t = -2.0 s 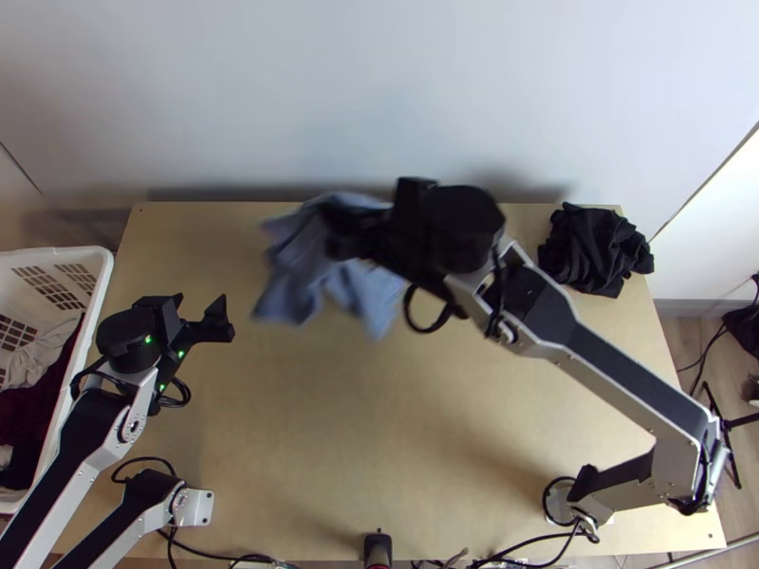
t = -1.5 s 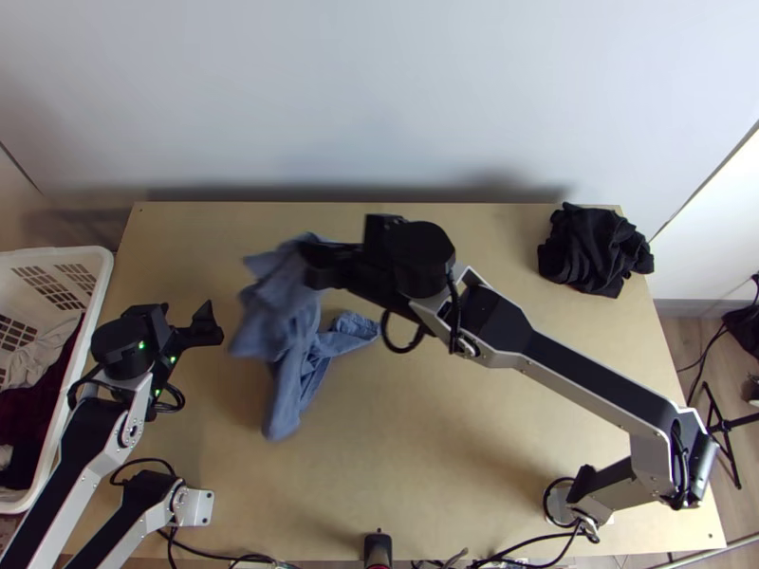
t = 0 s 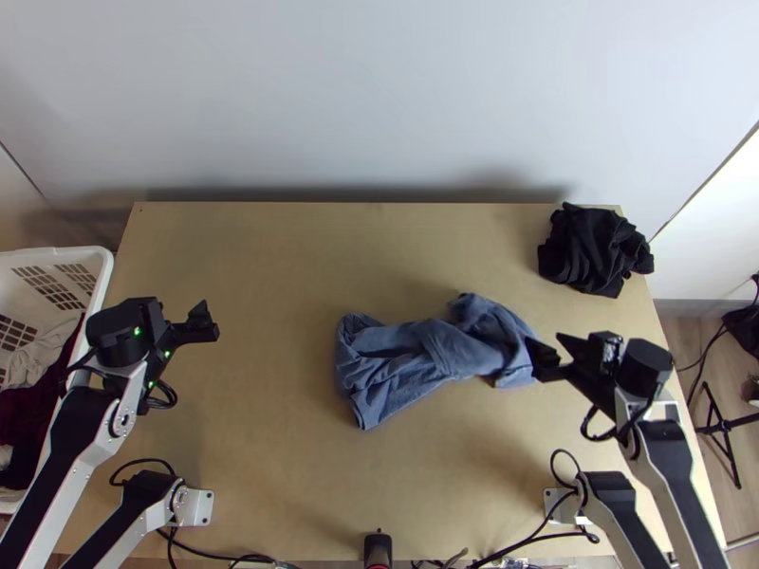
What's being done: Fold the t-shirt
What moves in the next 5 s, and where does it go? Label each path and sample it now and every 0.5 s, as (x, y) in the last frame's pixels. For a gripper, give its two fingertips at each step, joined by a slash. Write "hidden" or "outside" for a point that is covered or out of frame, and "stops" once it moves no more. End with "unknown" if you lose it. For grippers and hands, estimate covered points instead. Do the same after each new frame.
blue t-shirt: (427, 356) (429, 356) (429, 356) (429, 356) (429, 356) (429, 356) (429, 355) (432, 349) (439, 339) (497, 302) (546, 248)
robot's left gripper: (162, 305)/(208, 303) (159, 313)/(206, 314) (157, 317)/(204, 318) (154, 321)/(201, 322) (151, 324)/(199, 325) (152, 328)/(200, 329) (151, 329)/(199, 329) (160, 330)/(207, 332) (224, 343)/(262, 351) (268, 341)/(303, 353) (284, 329)/(319, 342)
robot's right gripper: (523, 336)/(557, 333) (503, 365)/(538, 361) (482, 364)/(515, 363) (496, 375)/(531, 374) (498, 377)/(534, 377) (500, 375)/(510, 375) (505, 370)/(507, 370) (526, 322)/(526, 322) (543, 266)/(543, 266) (619, 154)/(620, 154) (636, 68)/(636, 69)

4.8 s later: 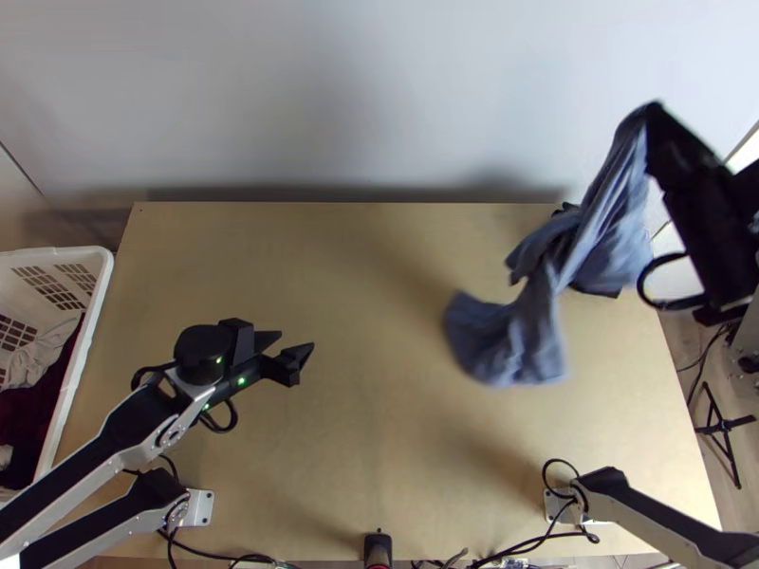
blue t-shirt: (557, 270) (528, 213) (509, 219) (490, 224) (475, 211) (486, 204) (496, 205) (498, 213) (500, 220) (503, 225) (505, 224)
robot's left gripper: (282, 334)/(316, 347) (292, 325)/(326, 340) (340, 306)/(374, 327) (382, 310)/(415, 334) (419, 306)/(454, 333) (420, 298)/(457, 323) (432, 309)/(470, 334) (414, 319)/(433, 331) (411, 315)/(413, 316) (405, 321)/(436, 332) (430, 320)/(433, 320)
robot's right gripper: (650, 90)/(650, 90) (616, 33)/(616, 33) (570, 33)/(570, 33) (539, 1)/(539, 1) outside outside outside outside outside outside outside

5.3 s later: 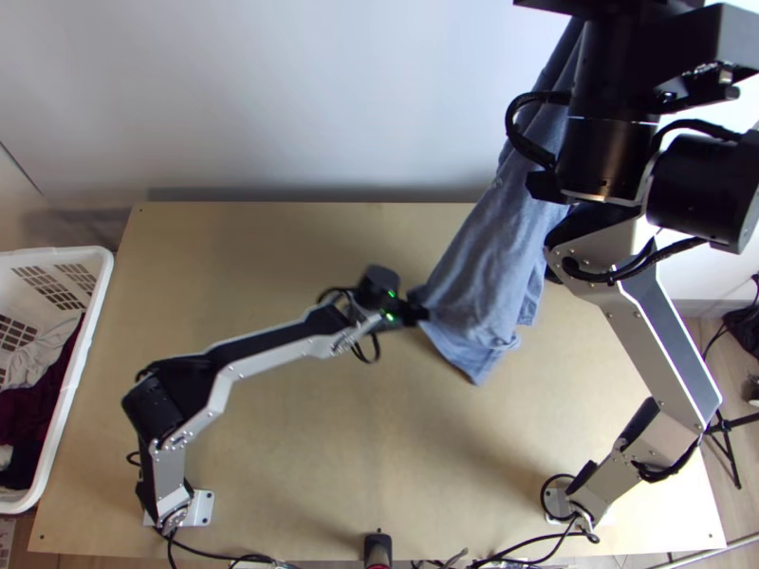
blue t-shirt: (504, 223) (460, 190) (453, 170) (497, 242) (482, 237) (466, 232) stops
robot's left gripper: (425, 311)/(425, 311) (348, 234)/(348, 234) (276, 231)/(299, 217) (292, 223)/(323, 212) (321, 217)/(352, 218) (359, 244)/(387, 260) (417, 310)/(441, 342) (462, 338)/(491, 372) (456, 323)/(491, 350) (450, 320)/(486, 343) (454, 328)/(486, 348)

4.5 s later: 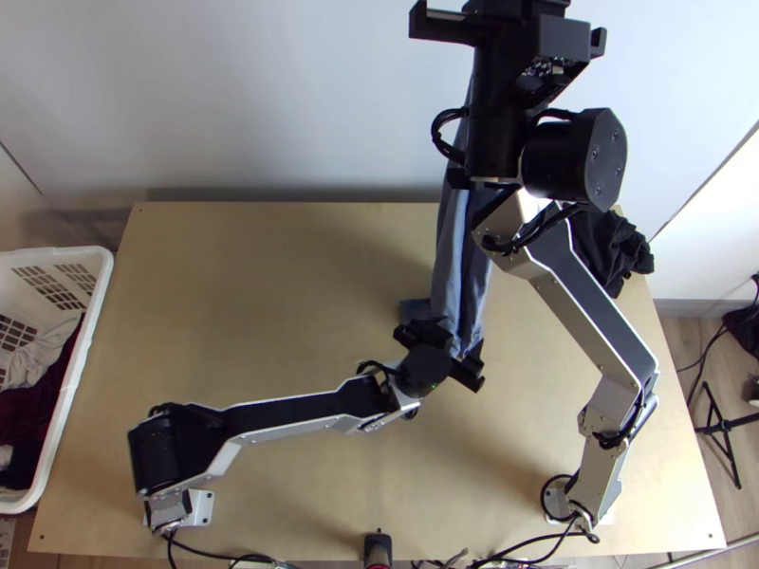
blue t-shirt: (461, 231) (461, 229) (460, 226) (460, 225) (401, 213) (344, 184) (453, 228) (455, 228) (428, 235) (420, 239) (423, 238)
robot's left gripper: (450, 320)/(486, 343) (454, 328)/(486, 348) (462, 324)/(462, 324) (438, 301)/(438, 301) (298, 231)/(298, 231) (156, 236)/(170, 232) (161, 254)/(185, 250) (270, 272)/(296, 279) (344, 293)/(368, 304) (407, 341)/(430, 357) (427, 341)/(451, 356)

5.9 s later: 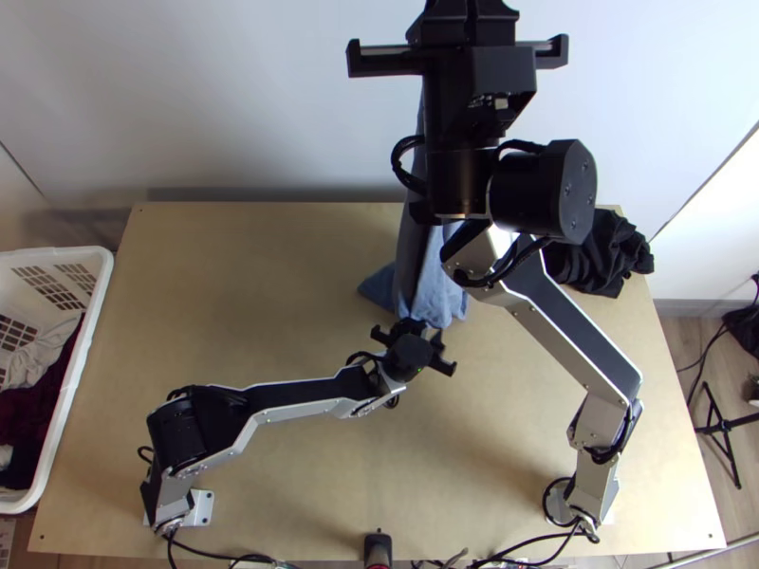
blue t-shirt: (425, 231) (421, 231) (417, 223) (342, 219) (332, 183) (351, 197) (324, 294) (310, 335) (319, 294) (316, 287) (312, 284)
robot's left gripper: (426, 323)/(443, 331) (423, 315)/(423, 315) (369, 254)/(369, 254) (187, 149)/(187, 149) (38, 117)/(38, 117) outside outside outside (32, 201)/(32, 201) (106, 205)/(106, 205) (143, 213)/(143, 213)
robot's right gripper: outside outside outside outside outside outside outside (732, 28)/(732, 28) (536, 73)/(536, 73) (496, 121)/(496, 121) (457, 166)/(457, 166)

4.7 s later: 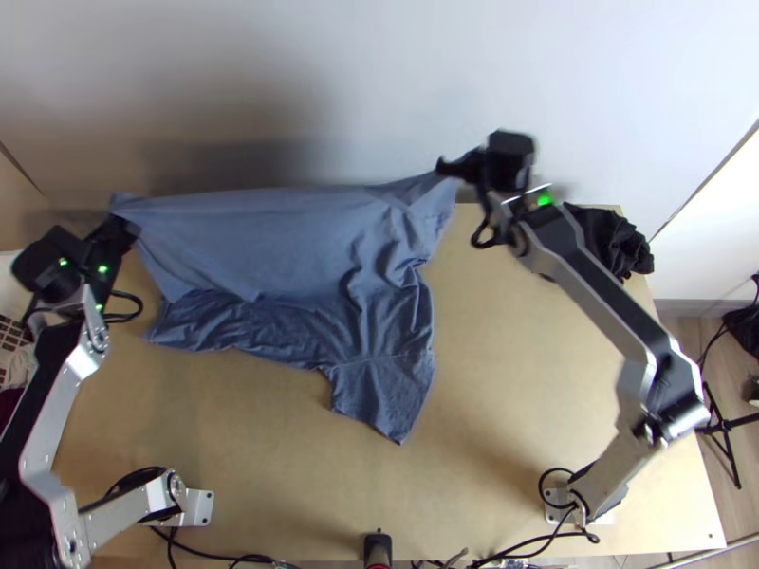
blue t-shirt: (314, 284) (311, 282) (309, 280) (311, 290) (311, 303) stops
robot's left gripper: (125, 212)/(125, 212) (149, 208)/(149, 208) (150, 187)/(150, 187) (154, 207)/(154, 207) (157, 243)/(157, 243) (135, 277)/(165, 267) (134, 322)/(166, 314) (143, 328)/(173, 322) (145, 324)/(176, 319) (140, 335)/(172, 331) (150, 338)/(180, 333)
robot's right gripper: (474, 149)/(474, 149) (453, 164)/(453, 164) (442, 144)/(442, 144) (426, 170)/(426, 170) (414, 228)/(414, 228) (390, 261)/(429, 247) (390, 322)/(430, 305) (414, 365)/(453, 351) (424, 392)/(462, 380) (423, 406)/(460, 394) (402, 410)/(438, 399)

